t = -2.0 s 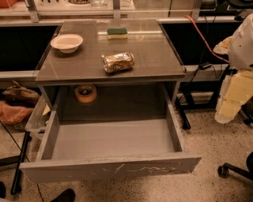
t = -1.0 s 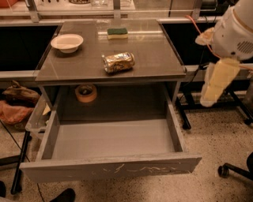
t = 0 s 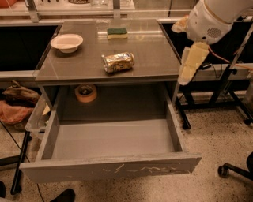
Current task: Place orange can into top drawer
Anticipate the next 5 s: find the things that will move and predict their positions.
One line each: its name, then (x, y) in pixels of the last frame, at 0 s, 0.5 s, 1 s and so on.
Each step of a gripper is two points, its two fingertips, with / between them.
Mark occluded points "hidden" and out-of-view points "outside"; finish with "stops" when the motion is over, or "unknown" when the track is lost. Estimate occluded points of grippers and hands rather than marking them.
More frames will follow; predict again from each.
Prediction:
robot gripper: (183, 82)/(172, 28) (171, 75)/(160, 26) (159, 68)/(147, 24) (155, 68)/(144, 25) (144, 68)/(134, 28) (140, 68)/(130, 29) (135, 68)/(125, 30) (129, 69)/(120, 32) (125, 69)/(116, 33) (121, 70)/(113, 36) (118, 69)/(111, 40)

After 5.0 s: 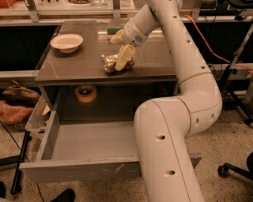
orange can: (119, 62) (118, 61) (117, 60) (118, 60) (120, 60) (121, 60) (128, 54) (130, 60) (125, 91) (123, 97) (120, 105)
robot gripper: (118, 69)/(111, 40) (114, 62)/(110, 48) (113, 60)/(110, 49) (114, 60)/(111, 49) (115, 61)/(112, 50) (116, 61)/(113, 50) (122, 55)/(120, 43) (124, 60)/(124, 47) (119, 92)/(118, 79) (118, 98)/(117, 84) (115, 107)/(114, 93)

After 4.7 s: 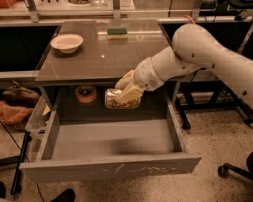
orange can: (123, 99) (119, 108) (115, 118) (112, 125) (111, 127) (106, 128) stops
robot gripper: (117, 100)/(116, 86) (113, 110)/(113, 97) (109, 121)/(109, 108) (107, 127)/(107, 115) (105, 130)/(106, 117) (101, 132)/(101, 119) (99, 133)/(99, 120) (99, 133)/(99, 119) (103, 141)/(103, 112) (106, 148)/(106, 105) (115, 150)/(117, 104)

